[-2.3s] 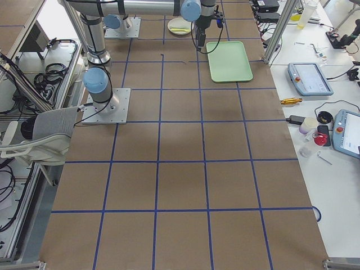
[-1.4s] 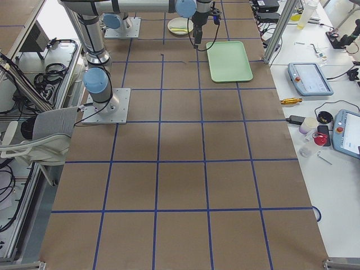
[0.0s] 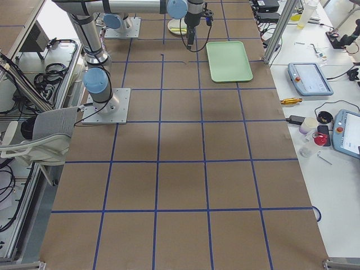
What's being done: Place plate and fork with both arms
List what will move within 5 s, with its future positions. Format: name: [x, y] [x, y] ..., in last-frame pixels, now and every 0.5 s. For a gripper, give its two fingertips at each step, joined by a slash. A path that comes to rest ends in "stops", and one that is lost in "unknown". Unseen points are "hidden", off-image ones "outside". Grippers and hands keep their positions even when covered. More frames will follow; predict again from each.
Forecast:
cream round plate: [180, 26] [180, 26] [180, 26] [180, 26] [180, 26] [185, 24] [190, 21] [197, 20] [215, 31] [225, 42] [226, 52]
yellow plastic fork: [179, 29] [179, 29] [179, 29] [179, 29] [179, 29] [185, 27] [191, 25] [198, 24] [215, 36] [224, 47] [226, 57]
pale green spoon: [178, 26] [178, 26] [178, 26] [178, 26] [178, 26] hidden hidden hidden hidden [222, 42] [223, 52]
robot's left gripper: outside/[183, 6] outside/[187, 1] outside/[186, 3] [180, 11]/[182, 15] [178, 17]/[179, 20] [177, 19]/[177, 20] [181, 14]/[181, 15] [192, 11]/[192, 11] [210, 20]/[210, 20] [220, 39]/[220, 39] [222, 47]/[222, 47]

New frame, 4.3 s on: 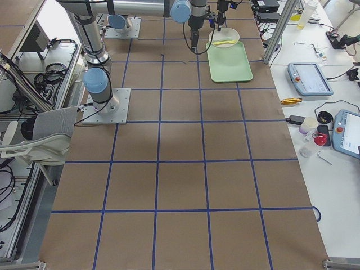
cream round plate: [224, 37] [225, 47] [227, 56] stops
yellow plastic fork: [224, 42] [225, 52] [226, 61] stops
pale green spoon: [222, 38] [223, 47] [224, 56] [224, 57] [224, 57] [224, 57] hidden hidden hidden hidden hidden
robot's left gripper: [217, 30]/[217, 30] [222, 44]/[222, 44] [221, 49]/[221, 49] [223, 42]/[225, 44] [217, 17]/[220, 22] [210, 13]/[213, 18] [208, 15]/[210, 20] stops
robot's right gripper: [192, 41]/[193, 51] [192, 41]/[193, 51] [193, 41]/[194, 51] [200, 41]/[201, 52] [216, 46]/[218, 56] [226, 52]/[227, 59] [226, 59]/[226, 64] [224, 62]/[225, 67] stops

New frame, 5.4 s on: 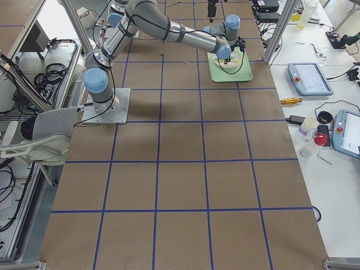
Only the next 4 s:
yellow plastic fork: [227, 61] [229, 65] [230, 69] [231, 72] stops
robot's left gripper: [207, 17]/[210, 22] [208, 17]/[210, 22] [208, 17]/[210, 22] [208, 17]/[210, 22] [208, 16]/[210, 21] [203, 8]/[205, 15] outside/[196, 6] outside/[194, 4] outside/[197, 6]
robot's right gripper: [225, 62]/[225, 63] [229, 58]/[229, 59] [230, 68]/[230, 69] [229, 71]/[229, 72] [227, 61]/[230, 71] [219, 49]/[222, 60] [207, 39]/[209, 49] [195, 36]/[197, 47] [193, 38]/[195, 49]

